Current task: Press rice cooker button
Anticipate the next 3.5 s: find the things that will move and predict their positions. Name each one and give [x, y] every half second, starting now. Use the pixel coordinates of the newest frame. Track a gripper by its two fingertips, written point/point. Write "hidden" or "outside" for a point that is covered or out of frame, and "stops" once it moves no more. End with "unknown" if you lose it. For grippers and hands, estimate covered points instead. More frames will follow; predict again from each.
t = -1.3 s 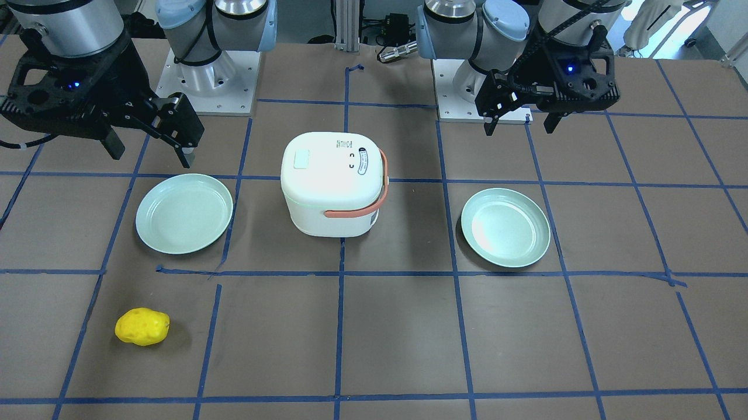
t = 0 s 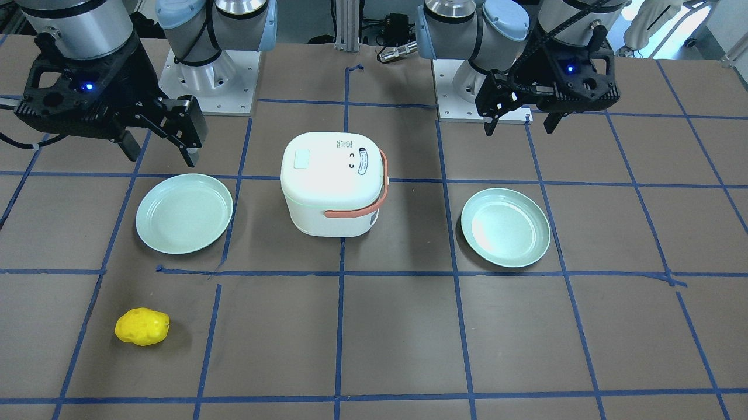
white rice cooker lid: [332, 167] [332, 167] [332, 167] [332, 167] [332, 167] [349, 155] [373, 139] [376, 136]
robot's right gripper: [196, 161]/[141, 155] [242, 155]/[241, 154] [284, 159]/[284, 159] [295, 159]/[295, 159] [300, 164]/[300, 164] [298, 160]/[277, 159] [226, 156]/[161, 157] [167, 159]/[96, 160]

